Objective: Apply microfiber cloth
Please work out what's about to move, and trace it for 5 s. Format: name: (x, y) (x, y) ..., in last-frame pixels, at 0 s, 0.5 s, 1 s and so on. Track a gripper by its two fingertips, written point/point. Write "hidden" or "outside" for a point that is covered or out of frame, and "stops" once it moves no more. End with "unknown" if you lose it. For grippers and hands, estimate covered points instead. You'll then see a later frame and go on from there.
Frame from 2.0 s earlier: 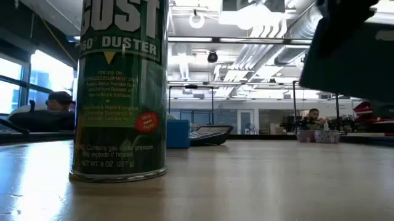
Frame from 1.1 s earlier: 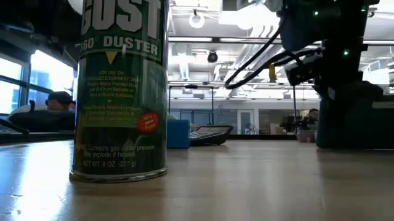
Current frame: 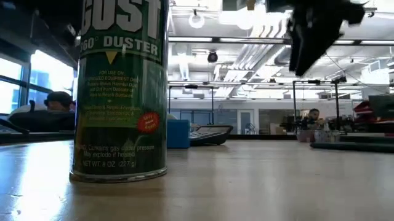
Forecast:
orange microfiber cloth: hidden hidden hidden hidden (30, 85) (130, 3) hidden (161, 1) (295, 33) (336, 98) (334, 123)
right gripper: (299, 76)/(291, 71) (313, 45)/(304, 45) (301, 40)/(297, 38) (302, 46)/(297, 44) (278, 30)/(275, 28) outside outside outside outside (361, 103)/(356, 101) (358, 121)/(353, 119)

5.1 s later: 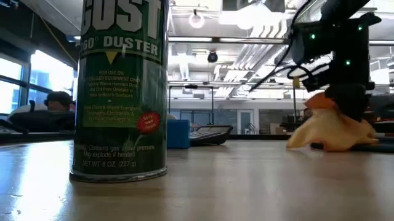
teal smartphone: (358, 146) (358, 146) (363, 147) (350, 149) stops
orange microfiber cloth: (332, 125) (291, 123) (337, 128) (329, 115) (359, 113) (317, 120) (292, 117) (289, 125) (297, 128) (313, 126) (329, 123)
right gripper: (357, 125)/(352, 123) (320, 124)/(315, 122) (370, 133)/(365, 130) (357, 107)/(352, 105) (390, 101)/(385, 99) (356, 118)/(351, 115) (331, 109)/(326, 107) (328, 122)/(322, 119) (333, 129)/(327, 127) (346, 126)/(341, 124) (360, 123)/(355, 121)

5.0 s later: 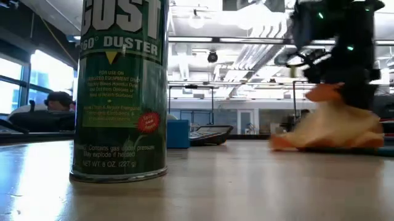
teal smartphone: (351, 150) (350, 149) (350, 149) (350, 149) (350, 149) (348, 149) (337, 149) (311, 149) (283, 148) (278, 148) (273, 148)
orange microfiber cloth: (329, 123) (329, 123) (333, 124) (355, 130) (388, 139) (354, 127) (323, 125) (341, 126) (311, 129) (302, 127) (288, 125)
left gripper: outside outside outside outside outside outside outside outside (209, 65)/(206, 75) (231, 107)/(228, 112) (248, 141)/(245, 143)
right gripper: (360, 123)/(355, 121) (361, 123)/(356, 121) (368, 123)/(362, 121) (392, 124)/(386, 122) outside (375, 126)/(370, 123) (350, 119)/(344, 116) (383, 124)/(377, 122) (365, 133)/(357, 131) (356, 128)/(349, 126) (337, 125)/(330, 123)

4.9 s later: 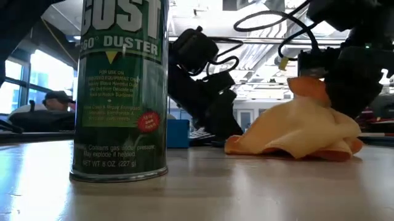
orange microfiber cloth: (295, 125) (259, 126) (254, 125) (262, 123) (277, 127) (270, 123) (260, 123) (288, 125) (316, 123) (291, 109) (271, 111)
left gripper: (248, 141)/(245, 142) (247, 141)/(244, 143) (250, 141)/(246, 143) (248, 141)/(245, 143) (249, 141)/(246, 143) (249, 141)/(246, 143) (249, 141)/(246, 143) (249, 141)/(246, 143) (256, 126)/(251, 130) (270, 92)/(263, 99) (276, 96)/(269, 103)
right gripper: (348, 124)/(342, 122) (289, 131)/(284, 128) (293, 132)/(288, 129) (297, 126)/(292, 122) (309, 125)/(304, 121) (292, 119)/(287, 115) (265, 126)/(261, 122) (313, 126)/(307, 122) (352, 116)/(346, 113) (322, 100)/(317, 96) (296, 104)/(292, 100)

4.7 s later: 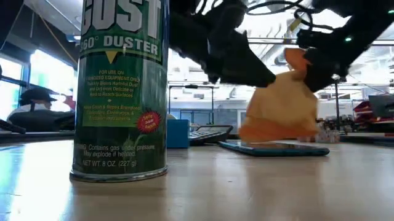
orange microfiber cloth: (281, 103) (264, 115) (246, 128) (245, 125) (243, 125) (259, 124) (263, 124) (262, 126) (261, 127) (319, 121) (371, 126)
left gripper: (275, 78)/(267, 87) (277, 108)/(271, 115) (279, 138)/(274, 143) (278, 144)/(274, 148) (277, 144)/(273, 148) (276, 144)/(272, 148) (276, 144)/(272, 148) (277, 144)/(273, 148) (278, 144)/(273, 148) (274, 138)/(269, 141) (233, 59)/(228, 68)
right gripper: (310, 93)/(305, 90) (286, 111)/(282, 107) (263, 129)/(259, 125) (258, 126)/(254, 123) (260, 129)/(256, 125) (280, 134)/(276, 130) (283, 136)/(278, 132) (280, 139)/(276, 135) (277, 141)/(273, 138) (339, 121)/(334, 117) outside

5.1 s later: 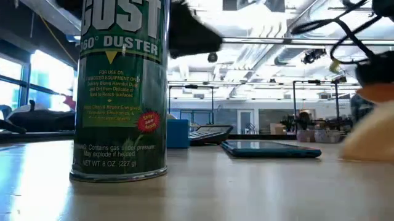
teal smartphone: (269, 149) (269, 149) (269, 149) (269, 149) (269, 149) (248, 149) (227, 149) (219, 149) (227, 148) (239, 148) (242, 148)
orange microfiber cloth: (382, 128) (387, 134) (393, 141) (393, 141) (390, 145) (387, 142) (383, 139) stops
small blue box: (174, 134) (174, 134) (174, 134) (174, 134) (174, 134) (167, 134) (159, 134) stops
left gripper: (223, 39)/(219, 50) (200, 32)/(199, 43) (178, 24)/(179, 36) (200, 83)/(196, 88) (219, 124)/(215, 128) (217, 119)/(214, 122) (216, 114)/(213, 117) (196, 129)/(193, 132) (194, 142)/(190, 145) (206, 145)/(202, 148) (209, 145)/(205, 149)
right gripper: outside outside outside (356, 113)/(339, 108) (313, 148)/(292, 135) (289, 139)/(271, 124) (265, 131)/(249, 112) (257, 129)/(241, 109) (261, 139)/(244, 120) (264, 134)/(247, 116) (276, 142)/(255, 123)

